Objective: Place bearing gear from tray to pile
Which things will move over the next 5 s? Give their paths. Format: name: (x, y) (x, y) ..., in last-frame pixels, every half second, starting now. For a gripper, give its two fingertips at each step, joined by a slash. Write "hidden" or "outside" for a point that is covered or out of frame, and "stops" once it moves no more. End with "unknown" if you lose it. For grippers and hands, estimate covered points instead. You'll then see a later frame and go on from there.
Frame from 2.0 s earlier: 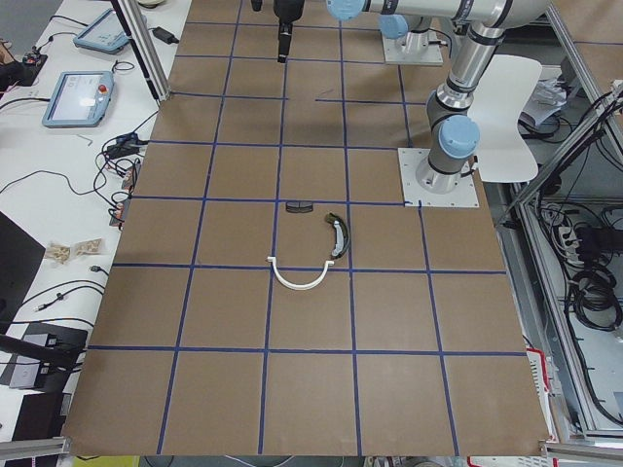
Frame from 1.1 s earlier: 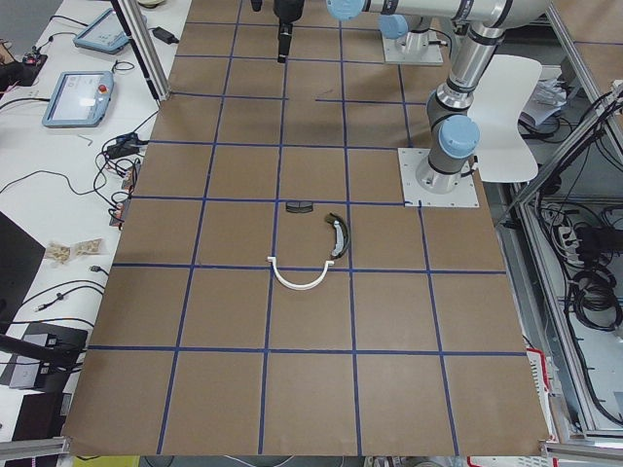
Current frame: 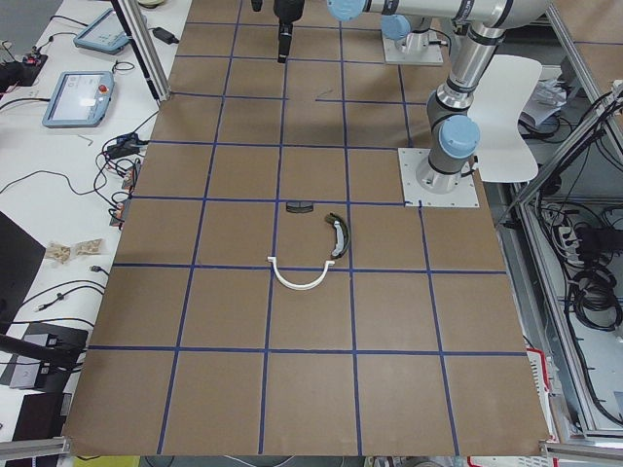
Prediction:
small black bearing gear: hidden hidden hidden (278, 56) (290, 79) (302, 102) (304, 106) stops
robot's left gripper: (281, 63)/(282, 42) (281, 63)/(282, 42) (281, 63)/(282, 42) (281, 63)/(282, 42) (281, 63)/(282, 42) (281, 63)/(282, 42) (281, 64)/(282, 43) (281, 76)/(281, 55) (290, 93)/(289, 75) (301, 114)/(300, 98) (304, 117)/(304, 102)
robot's right gripper: outside outside (275, 33)/(276, 29) (283, 70)/(284, 67) (293, 99)/(294, 95) (305, 108)/(306, 105) (297, 102)/(299, 91) (278, 56)/(283, 44) (277, 19)/(282, 9) outside outside

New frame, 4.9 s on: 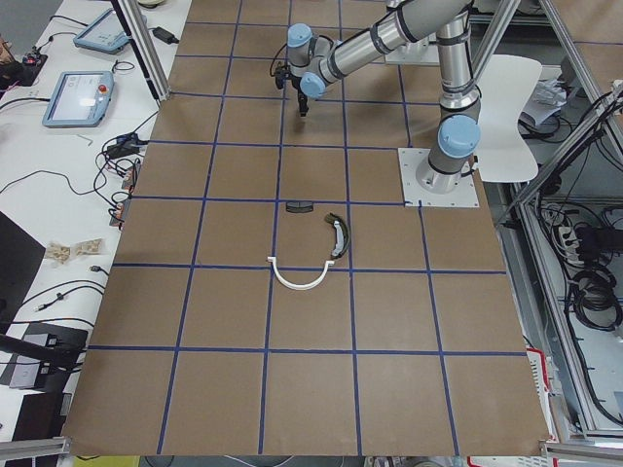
small black bearing gear: (306, 107) (305, 109) (304, 113) (292, 136) (281, 159) (279, 184) (290, 212) (296, 226) stops
robot's left gripper: (304, 117)/(304, 101) (305, 116)/(305, 108) (303, 113)/(303, 109) (286, 114)/(286, 110) (273, 147)/(274, 142) (283, 198)/(284, 192) (291, 223)/(292, 214) (284, 212)/(288, 188) (278, 127)/(277, 105) (285, 65)/(283, 45) (285, 67)/(285, 48)
robot's right gripper: outside outside outside outside outside outside outside outside outside outside (290, 8)/(291, 6)

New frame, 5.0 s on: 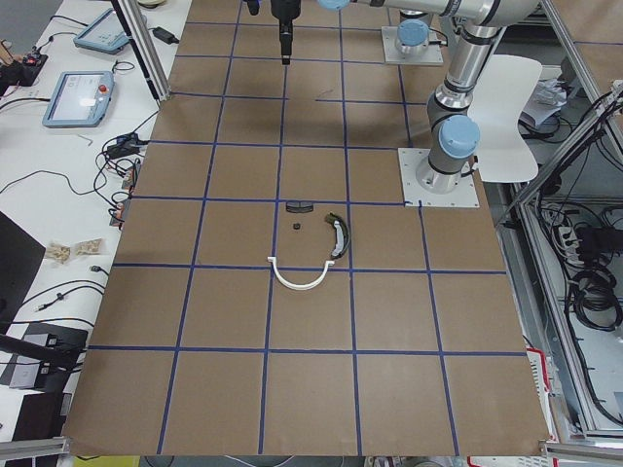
small black bearing gear: hidden hidden (297, 91) (300, 98) (304, 106) (304, 107) (304, 107) (304, 107) (303, 108) (301, 109) (298, 111)
robot's left gripper: (285, 67)/(285, 49) (286, 68)/(287, 49) (287, 68)/(287, 49) (286, 71)/(287, 52) (291, 92)/(291, 73) (294, 124)/(295, 105) (299, 122)/(298, 105) (302, 117)/(300, 101) (302, 118)/(302, 103) (305, 118)/(305, 106) (304, 115)/(304, 109)
robot's right gripper: (290, 10)/(291, 7) (292, 49)/(294, 46) (297, 84)/(299, 80) (305, 103)/(306, 100) (303, 104)/(306, 97) (286, 66)/(291, 55) (289, 26)/(294, 16) (299, 13)/(302, 2) (299, 10)/outside (298, 7)/outside (299, 5)/outside

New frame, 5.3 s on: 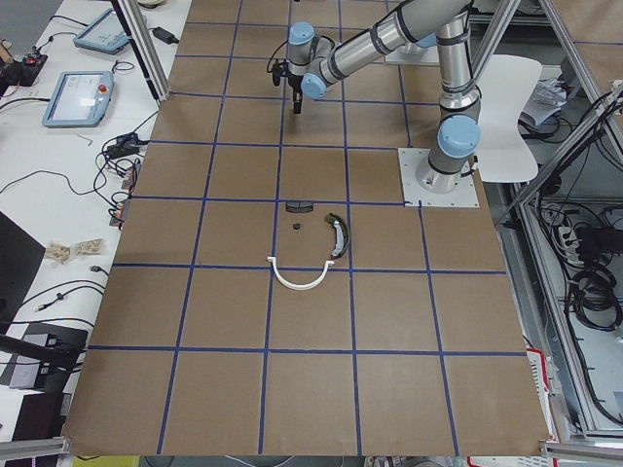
small black bearing gear: (297, 112) (285, 142) (284, 174) (287, 208) (291, 242) (293, 242) (294, 239) stops
robot's left gripper: (297, 113)/(297, 108) (284, 140)/(283, 135) (281, 185)/(281, 179) (286, 219)/(287, 212) (294, 237)/(295, 229) (295, 242)/(297, 225) (291, 227)/(295, 202) (291, 167)/(292, 144) (299, 105)/(297, 86) (303, 75)/(303, 56) (293, 67)/(296, 48)

